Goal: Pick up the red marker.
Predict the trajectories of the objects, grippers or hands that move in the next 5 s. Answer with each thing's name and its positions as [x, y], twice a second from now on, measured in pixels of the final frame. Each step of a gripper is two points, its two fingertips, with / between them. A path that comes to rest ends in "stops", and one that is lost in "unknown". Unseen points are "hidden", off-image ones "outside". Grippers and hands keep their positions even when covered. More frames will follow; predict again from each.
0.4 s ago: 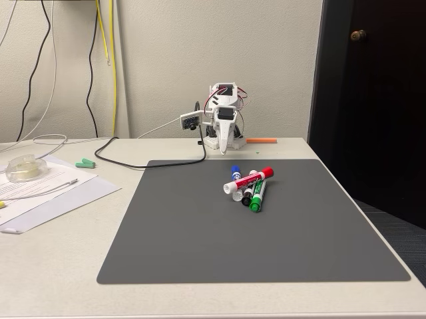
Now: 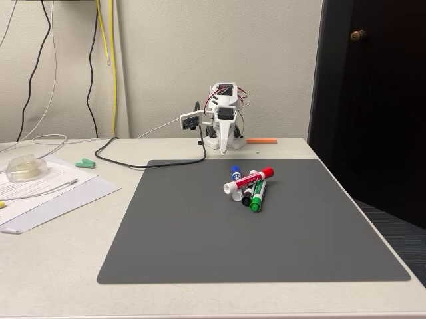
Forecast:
white robot gripper: [223, 153]/[224, 154] [223, 152]/[224, 153] [223, 151]/[224, 152] [223, 149]/[224, 151] [223, 148]/[224, 149] [223, 147]/[224, 148] [224, 146]/[224, 147] [223, 142]/[224, 144] [234, 143]/[236, 143] [240, 159]/[243, 159] [245, 170]/[253, 170]

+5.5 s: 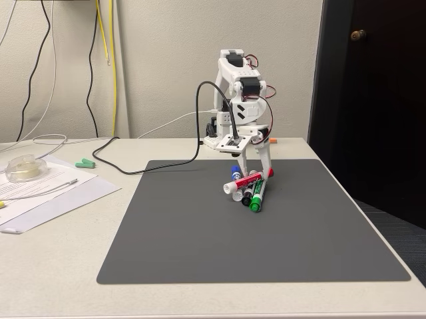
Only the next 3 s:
red marker: [248, 180] [249, 180] [247, 179] [241, 143] [235, 107] [229, 78] [223, 74]
white robot gripper: [246, 178]/[266, 179] [246, 178]/[260, 183] [246, 177]/[257, 181] [243, 144]/[251, 144] [239, 111]/[244, 108] [235, 84]/[238, 78] [230, 80]/[231, 74]

